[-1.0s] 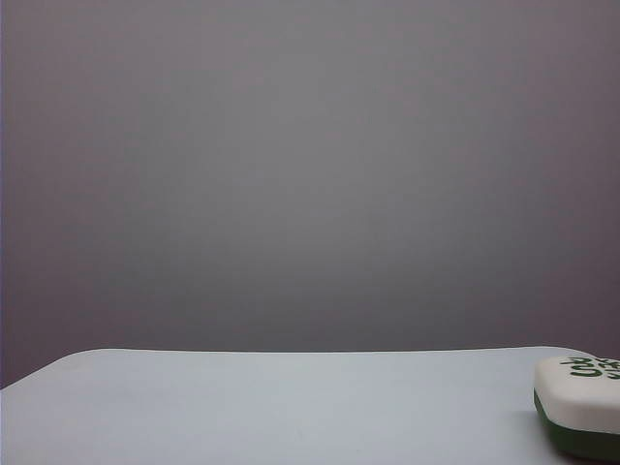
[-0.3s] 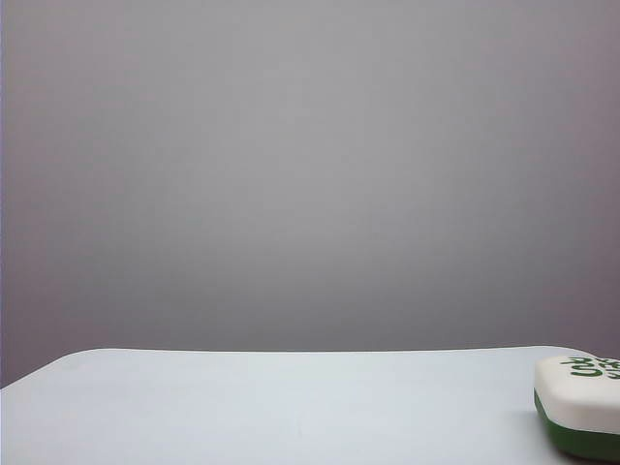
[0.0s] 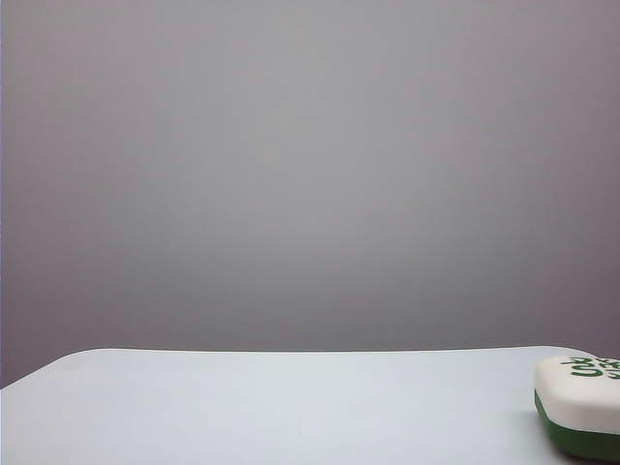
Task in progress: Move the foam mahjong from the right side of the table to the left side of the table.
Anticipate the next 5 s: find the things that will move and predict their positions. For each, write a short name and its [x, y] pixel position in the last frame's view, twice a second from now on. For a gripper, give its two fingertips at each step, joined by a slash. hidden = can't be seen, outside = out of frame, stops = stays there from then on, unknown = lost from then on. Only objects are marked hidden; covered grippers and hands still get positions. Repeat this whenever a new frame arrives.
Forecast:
white and green foam mahjong tile: [587, 405] [587, 405] [587, 405] [587, 405] [587, 405] [555, 405] [423, 405] [245, 411] [148, 423] [100, 424] [54, 421]
robot's left gripper: outside [27, 40]/[27, 40] [110, 22]/[110, 22] [57, 122]/[57, 122] [58, 121]/[58, 121] [58, 122]/[58, 122] [45, 131]/[45, 131] [12, 129]/[12, 129] outside outside outside
robot's right gripper: outside outside outside outside outside [615, 413]/[615, 413] [477, 420]/[477, 420] [284, 414]/[284, 414] [203, 437]/[203, 437] [166, 454]/[166, 454] [109, 433]/[109, 433]

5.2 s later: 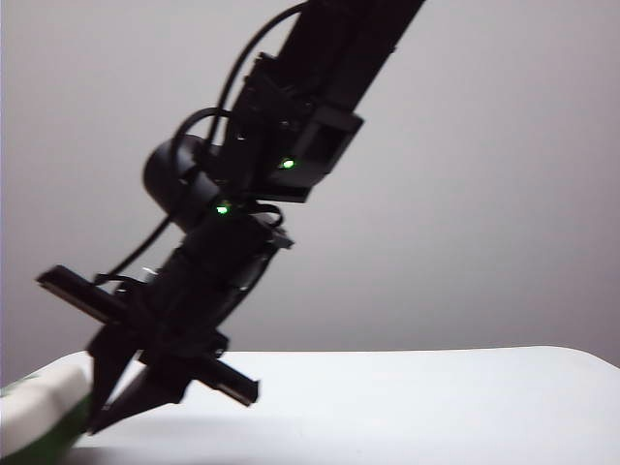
white and green foam mahjong tile: [41, 418] [49, 425] stops
robot's right gripper: [87, 432]/[87, 432] [155, 435]/[155, 435] [233, 254]/[233, 254] [293, 42]/[293, 42] outside outside outside outside outside outside unknown

